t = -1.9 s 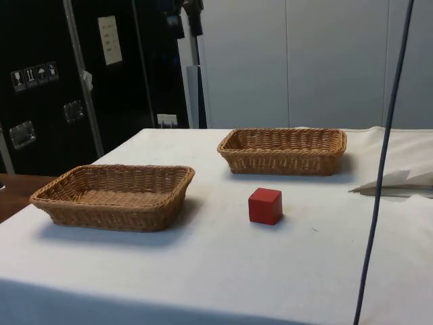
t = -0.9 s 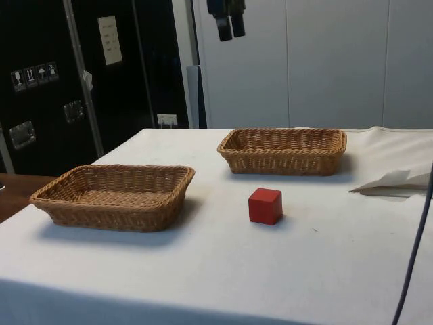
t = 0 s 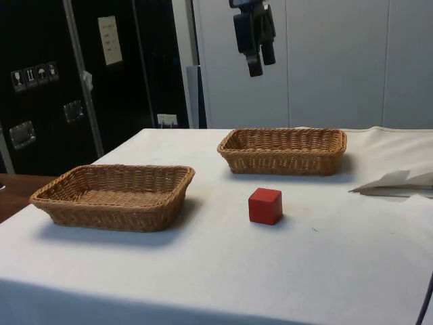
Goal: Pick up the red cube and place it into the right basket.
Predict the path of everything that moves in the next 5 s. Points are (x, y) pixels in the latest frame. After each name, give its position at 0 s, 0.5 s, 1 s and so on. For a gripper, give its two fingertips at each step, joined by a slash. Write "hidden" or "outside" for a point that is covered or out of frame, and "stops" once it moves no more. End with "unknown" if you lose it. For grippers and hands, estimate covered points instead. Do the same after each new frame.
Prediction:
red cube: (265, 206) (265, 206) (265, 206) (265, 206) (265, 206) (265, 206) (265, 206) (265, 206) (265, 206) (264, 202) (258, 184)
black two-finger gripper: (256, 74)/(270, 63) (256, 89)/(273, 76) (254, 110)/(272, 95) (257, 133)/(276, 116) (255, 160)/(275, 142) (250, 187)/(270, 167) (254, 202)/(274, 180) (253, 211)/(273, 188) (256, 215)/(271, 196) (256, 213)/(269, 196) (250, 194)/(263, 178)

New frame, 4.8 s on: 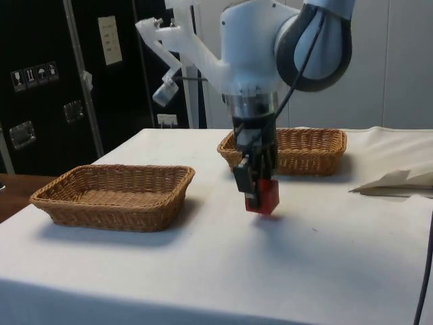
red cube: (262, 196) (252, 166) (251, 152) (251, 138) (250, 124) (259, 125) (266, 127) (268, 136) (269, 141) (270, 146) (270, 146)
black two-finger gripper: (254, 207)/(267, 190) (244, 176)/(257, 160) (244, 162)/(256, 147) (245, 147)/(255, 134) (245, 133)/(254, 121) (255, 133)/(263, 122) (262, 135)/(269, 125) (264, 144)/(270, 133) (266, 148)/(271, 137) (263, 144)/(270, 131) (255, 130)/(261, 117)

